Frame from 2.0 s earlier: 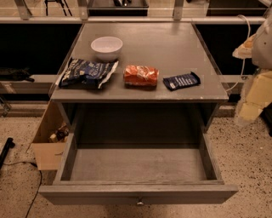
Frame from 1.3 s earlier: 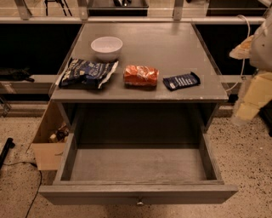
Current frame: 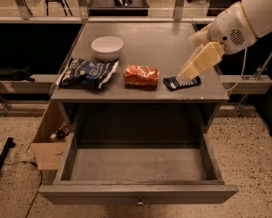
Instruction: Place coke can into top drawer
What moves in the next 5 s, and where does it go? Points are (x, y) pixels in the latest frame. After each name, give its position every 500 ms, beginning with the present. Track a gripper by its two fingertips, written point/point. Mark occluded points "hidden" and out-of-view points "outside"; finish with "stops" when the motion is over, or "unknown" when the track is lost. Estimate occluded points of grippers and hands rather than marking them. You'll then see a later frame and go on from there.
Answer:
red coke can: (141, 76) (141, 76) (141, 76) (141, 76) (141, 76) (141, 76) (141, 76) (139, 76) (133, 78) (134, 76) (133, 76)
robot gripper with yellow fingers: (180, 80)/(190, 39) (177, 83)/(188, 42) (164, 86)/(176, 47) (147, 86)/(159, 49) (133, 85)/(145, 49) (138, 81)/(149, 46) (144, 78)/(156, 46) (140, 93)/(152, 62) (137, 99)/(145, 72) (138, 92)/(143, 77) (139, 90)/(143, 78)

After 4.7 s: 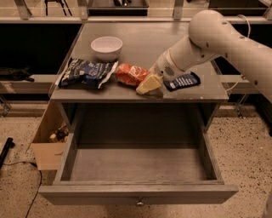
red coke can: (133, 76) (133, 75) (135, 73) (145, 66) (170, 51) (189, 47) (197, 65) (202, 77) (193, 88) (180, 103) (171, 112)
robot gripper with yellow fingers: (138, 91)/(143, 78) (139, 90)/(143, 78) (141, 87)/(145, 75) (151, 80)/(155, 67) (176, 67)/(181, 52) (195, 66)/(202, 47) (202, 89)/(211, 65) (205, 103)/(216, 77) (196, 112)/(207, 86) (183, 126)/(193, 101) (174, 135)/(184, 111)

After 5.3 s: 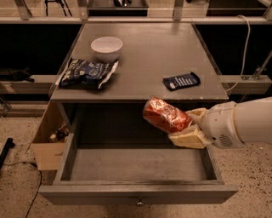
red coke can: (167, 116) (161, 116) (155, 117) (154, 122) (153, 127) (153, 129) (152, 133) (147, 147) (146, 149) (144, 151) (143, 152)
robot gripper with yellow fingers: (170, 138)/(179, 115) (163, 136)/(172, 115) (157, 135)/(165, 116) (156, 139)/(164, 121) (155, 143)/(162, 126) (155, 145)/(163, 128) (153, 149)/(161, 133) (150, 162)/(157, 147) (149, 163)/(155, 149) (147, 165)/(153, 151) (146, 167)/(153, 151)

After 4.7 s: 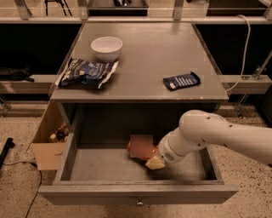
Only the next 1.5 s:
robot gripper with yellow fingers: (147, 165)/(153, 152) (146, 168)/(153, 151) (145, 170)/(153, 151) (144, 172)/(153, 150)

